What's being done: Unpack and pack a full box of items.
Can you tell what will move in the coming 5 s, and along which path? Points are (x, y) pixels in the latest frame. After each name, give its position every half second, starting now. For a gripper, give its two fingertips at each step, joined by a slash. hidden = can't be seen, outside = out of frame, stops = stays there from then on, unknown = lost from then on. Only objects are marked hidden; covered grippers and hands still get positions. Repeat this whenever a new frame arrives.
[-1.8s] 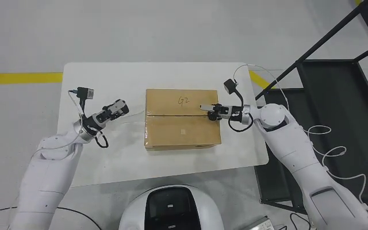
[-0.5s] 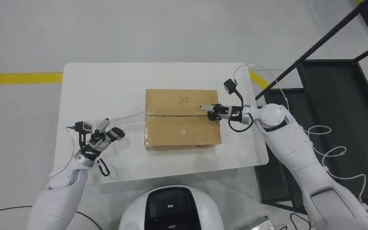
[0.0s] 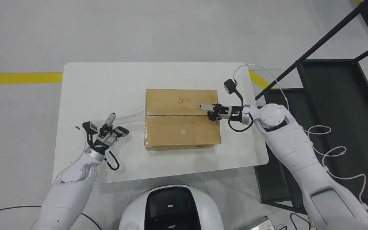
brown cardboard box: (182, 120) (182, 120) (182, 120) (182, 120) (182, 120) (184, 121) (186, 121) (187, 121) stops
clear tape strip: (119, 120) (118, 120) (116, 116) (122, 107) (134, 101) (147, 103) (155, 106) (162, 110) (169, 114) (177, 115) (185, 115)
robot's left gripper: (126, 126)/(113, 114) (124, 122)/(116, 113) (117, 114)/(117, 114) (128, 104)/(128, 104) (149, 101)/(149, 101) (166, 107)/(166, 107) (175, 112)/(175, 112) (175, 115)/(183, 116) (176, 114)/(193, 119) (188, 112)/(205, 117) (200, 113)/(217, 116)
robot's right gripper: (201, 106)/(207, 113) (201, 106)/(207, 113) (201, 106)/(207, 113) (201, 106)/(207, 113) (201, 106)/(207, 113) (201, 106)/(207, 113) (201, 106)/(207, 113) (201, 106)/(207, 113) (233, 97)/(226, 105) (259, 95)/(246, 104) (265, 95)/(252, 105)

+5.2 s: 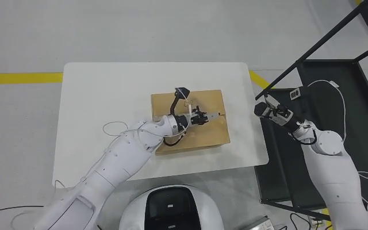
robot's left gripper: (202, 111)/(219, 115) (198, 109)/(210, 116) (165, 117)/(170, 127) (107, 107)/(106, 107) (80, 103)/(78, 97) (69, 106)/(66, 99) (71, 110)/(69, 104) (74, 112)/(71, 107) (78, 111)/(76, 107) (92, 108)/(91, 103) (95, 105)/(93, 98)
robot's right gripper: (268, 96)/(255, 105) (262, 97)/(249, 106) (230, 101)/(226, 108) (190, 110)/(195, 114) (161, 123)/(171, 122) (141, 121)/(155, 122) (153, 115)/(167, 119) (173, 111)/(188, 116) (201, 101)/(216, 111) (222, 96)/(232, 109) (247, 89)/(245, 102)

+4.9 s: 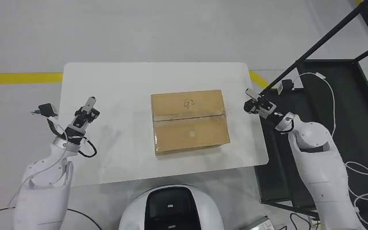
robot's left gripper: (95, 105)/(93, 98) (95, 105)/(93, 98) (95, 105)/(93, 98) (95, 105)/(93, 98) (95, 105)/(93, 98) (95, 105)/(93, 98) (85, 105)/(82, 97) stops
robot's right gripper: (248, 89)/(245, 102) (247, 89)/(245, 102) (243, 93)/(240, 107) (209, 96)/(213, 107) (170, 107)/(177, 118) (153, 109)/(161, 119) (148, 110)/(157, 120) (145, 107)/(155, 118) (159, 105)/(167, 119) (173, 102)/(179, 117) (197, 97)/(199, 115)

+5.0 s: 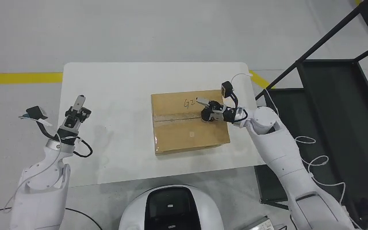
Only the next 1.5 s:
robot's right gripper: (197, 97)/(199, 115) (224, 93)/(218, 111) (257, 90)/(240, 109) unknown

